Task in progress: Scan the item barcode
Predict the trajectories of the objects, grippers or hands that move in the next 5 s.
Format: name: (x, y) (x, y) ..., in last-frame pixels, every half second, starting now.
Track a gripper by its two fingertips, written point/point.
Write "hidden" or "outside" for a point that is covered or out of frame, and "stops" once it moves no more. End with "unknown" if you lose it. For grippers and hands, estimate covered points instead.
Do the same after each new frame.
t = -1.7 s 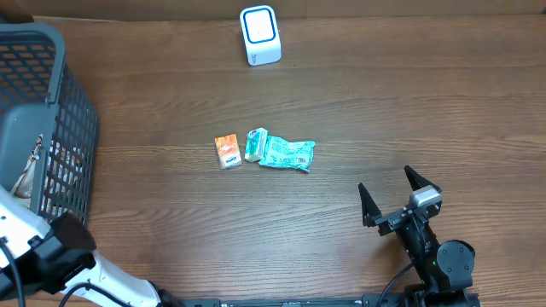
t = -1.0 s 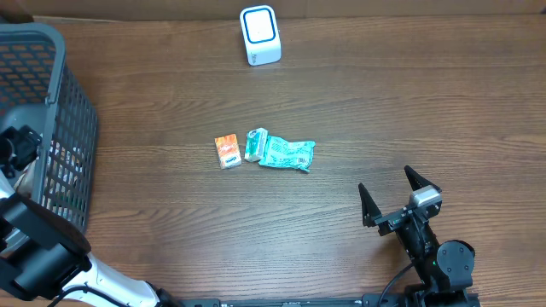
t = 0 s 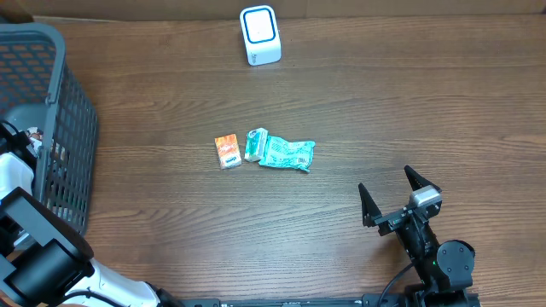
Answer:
beige and clear snack bag: (41, 167) (41, 168) (41, 168) (41, 169) (42, 169) (42, 169) (43, 167) (43, 167) (44, 165) (44, 163) (16, 150)
robot's left gripper: (35, 185)/(56, 175) (50, 182)/(50, 182) (22, 153)/(22, 153) (3, 158)/(50, 145) (26, 171)/(69, 161) (40, 172)/(60, 167) (10, 144)/(10, 144) (6, 181)/(51, 165) (16, 195)/(58, 179) (35, 184)/(38, 183) (36, 184)/(38, 184)

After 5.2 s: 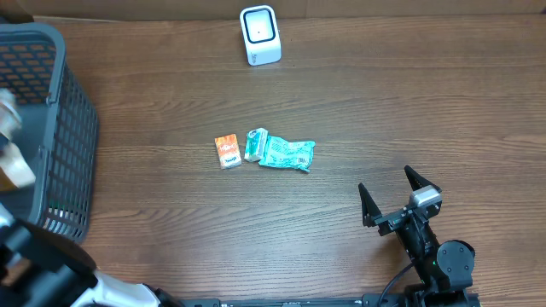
beige and clear snack bag: (5, 145) (33, 158) (38, 159) (38, 159) (38, 158) (43, 157) (25, 136) (8, 104) (52, 58) (203, 63) (242, 108)
robot's left gripper: outside (6, 62)/(6, 61) outside outside/(30, 156) (24, 189)/(56, 168) (41, 177)/(41, 176) (45, 178)/(45, 178) outside (45, 72)/(45, 72) (200, 88)/(200, 88) (226, 128)/(226, 128)

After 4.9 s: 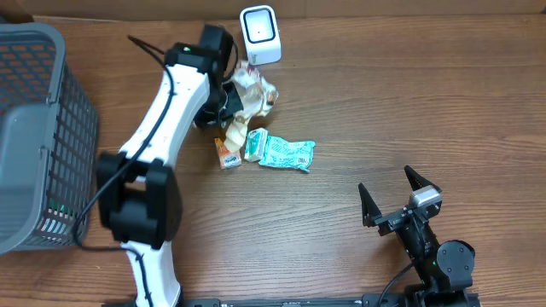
beige and clear snack bag: (243, 104) (239, 125) (234, 125) stops
robot's left gripper: (225, 122)/(225, 122) (223, 138)/(240, 131) (212, 121)/(241, 118) (217, 101)/(233, 113) (220, 87)/(235, 96) (201, 31)/(222, 28) (40, 42)/(71, 27) outside (37, 202)/(63, 175) (54, 222)/(79, 198) (35, 230)/(60, 207)

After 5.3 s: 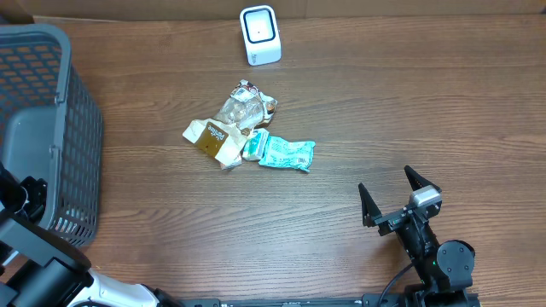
beige and clear snack bag: (234, 125) (234, 125) (234, 125) (234, 125) (234, 125) (234, 125) (234, 123) (237, 118) (239, 111) stops
jar with green lid: (65, 219) (65, 219) (61, 217) (23, 156) (48, 76) (175, 107) (206, 143) (207, 152) (206, 151) stops
robot's left gripper: (35, 234)/(62, 209) (60, 236)/(76, 219) (55, 227)/(70, 211) (3, 165)/(19, 148) (44, 84)/(70, 74) (176, 119)/(198, 119) (194, 144)/(213, 144) (190, 146)/(214, 145) (193, 145)/(214, 144) (183, 130)/(210, 128) (161, 114)/(194, 109)

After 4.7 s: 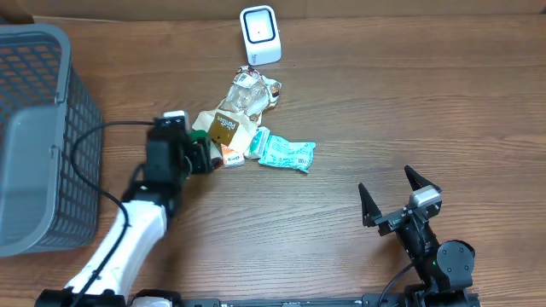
jar with green lid: (204, 150) (201, 153) (201, 153) (201, 153) (201, 153) (201, 154) (200, 151) (197, 143) (192, 137) (185, 138) (188, 139)
robot's left gripper: (178, 143)/(204, 140) (161, 114)/(201, 107) (168, 135)/(203, 131) (169, 145)/(199, 131) (179, 150)/(201, 133) (184, 149)/(199, 137) (187, 146)/(200, 136) (181, 137)/(196, 129) (179, 126)/(197, 123) (168, 126)/(186, 123) (173, 125)/(190, 122)

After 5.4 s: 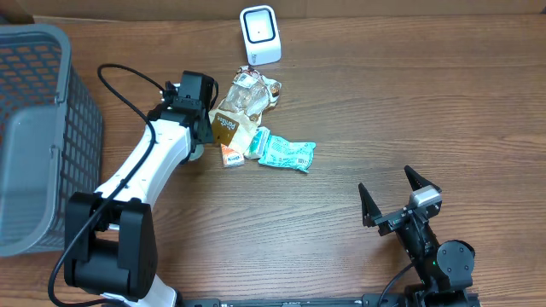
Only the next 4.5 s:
robot's left gripper: (174, 134)/(195, 131) (167, 141)/(205, 135) (147, 86)/(198, 82) (58, 126)/(113, 105) (46, 134)/(101, 111) stops
robot's right gripper: (362, 186)/(404, 168) (362, 186)/(404, 168) (362, 186)/(405, 168) (362, 186)/(404, 168) (362, 186)/(404, 168) (366, 183)/(409, 168) (348, 197)/(385, 169) (340, 158)/(372, 139) (293, 94)/(323, 96) (261, 99)/(285, 105)

